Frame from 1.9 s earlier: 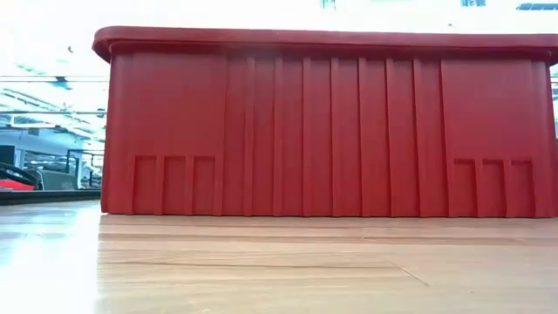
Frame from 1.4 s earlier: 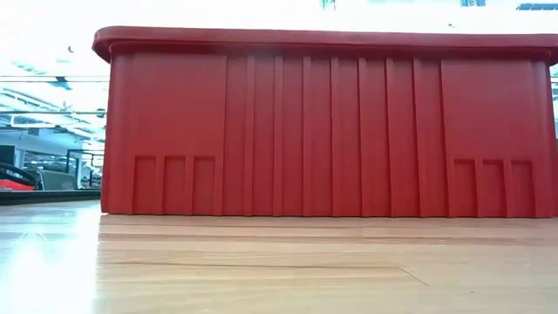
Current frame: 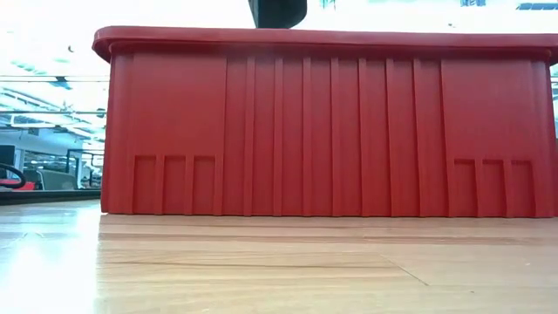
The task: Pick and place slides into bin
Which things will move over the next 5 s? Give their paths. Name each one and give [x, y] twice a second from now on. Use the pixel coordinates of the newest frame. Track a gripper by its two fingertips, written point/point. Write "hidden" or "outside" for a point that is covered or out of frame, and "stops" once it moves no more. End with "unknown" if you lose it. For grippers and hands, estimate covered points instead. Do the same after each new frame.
left gripper: [272, 63]/[288, 58] [284, 87]/[300, 82] [278, 105]/[296, 98] [274, 122]/[295, 116] [272, 143]/[293, 137] [272, 155]/[289, 151] [274, 151]/[288, 148] [276, 142]/[289, 139] [277, 133]/[289, 129] [282, 97]/[294, 93] outside
right gripper: outside outside [390, 14]/[403, 2] [389, 19]/[403, 3] [387, 23]/[403, 4] [387, 25]/[403, 5] [386, 25]/[403, 5] [385, 25]/[403, 5] [385, 25]/[404, 4] outside outside

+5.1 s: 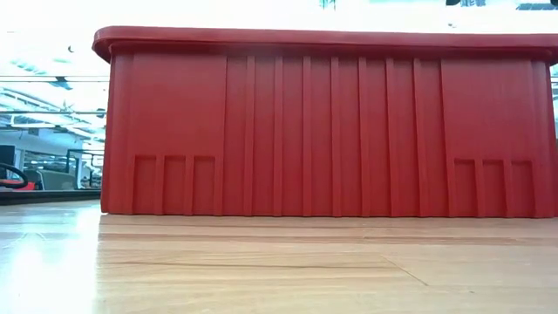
left gripper: outside outside outside [187, 1]/[187, 3] [170, 3]/[170, 6] [148, 4]/[149, 8] [119, 3]/[121, 6] [103, 0]/[107, 1] [105, 0]/[112, 3] [96, 7]/[116, 19] [97, 11]/[116, 23]
right gripper: outside outside outside [405, 0]/[412, 0] [440, 1]/[445, 0] [460, 1]/[466, 0] outside outside outside [458, 1]/[478, 0] [449, 6]/[472, 0]

